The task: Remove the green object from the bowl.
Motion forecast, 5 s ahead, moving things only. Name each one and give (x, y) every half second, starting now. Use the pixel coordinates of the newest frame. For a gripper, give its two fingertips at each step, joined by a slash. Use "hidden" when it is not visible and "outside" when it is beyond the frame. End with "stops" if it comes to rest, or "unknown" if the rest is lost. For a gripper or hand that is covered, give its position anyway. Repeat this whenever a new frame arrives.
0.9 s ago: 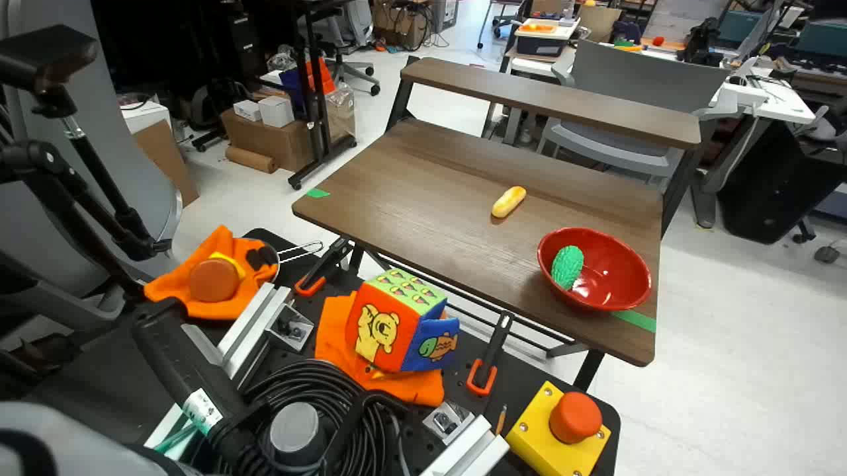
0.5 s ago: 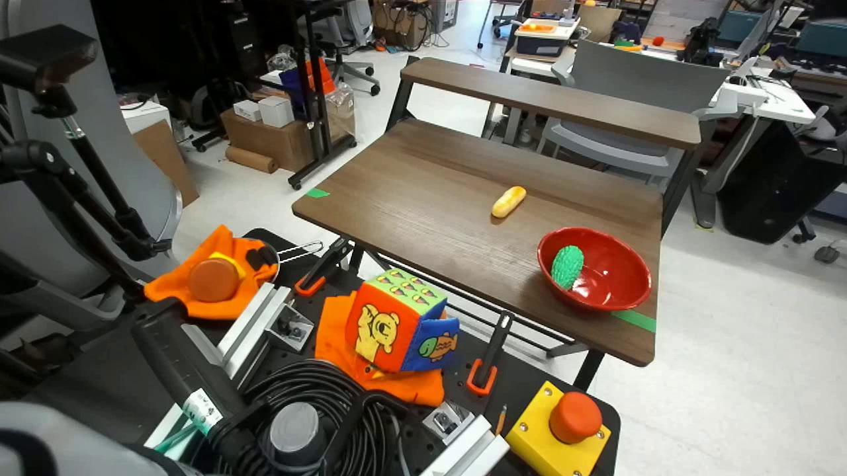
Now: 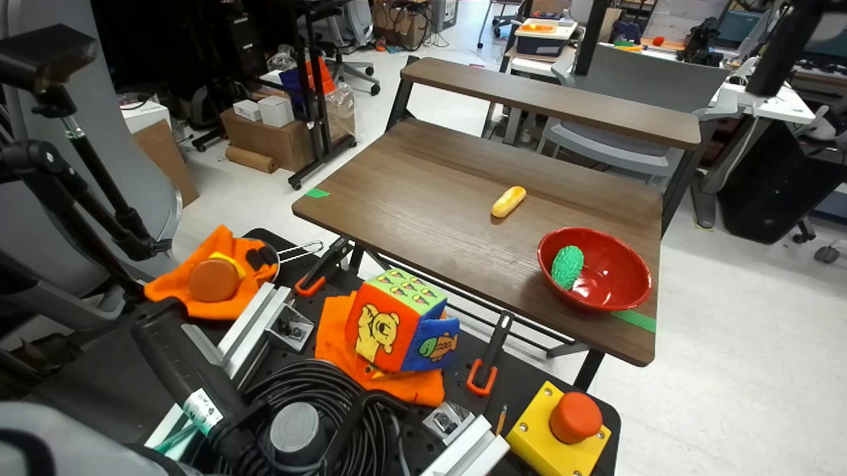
green bumpy toy gourd: (566, 267) (566, 267) (566, 267) (566, 267) (566, 267) (566, 267) (575, 271) (596, 247) (621, 213) (568, 170) (505, 179)
gripper: (759, 94)/(593, 77) (644, 188)/(557, 165) (634, 214)/(565, 190) (646, 244)/(582, 218) (621, 264)/(564, 238) (610, 280)/(555, 253) (596, 281)/(562, 265) (596, 277)/(570, 265) (641, 229)/(610, 220) (589, 167)/(558, 159) (516, 178)/(488, 174)

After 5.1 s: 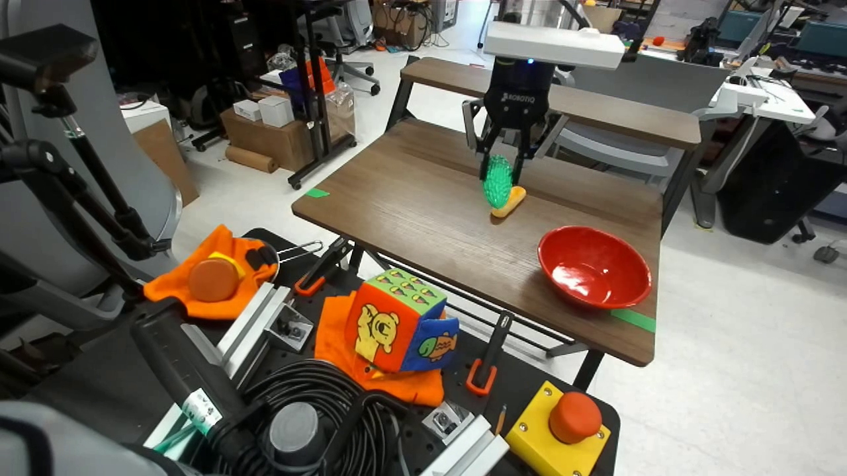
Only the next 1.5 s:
green bumpy toy gourd: (498, 182) (485, 223) (487, 233) (487, 236)
gripper: (513, 184)/(485, 180) (498, 224)/(473, 222) (499, 234)/(475, 232) (506, 238)/(469, 236)

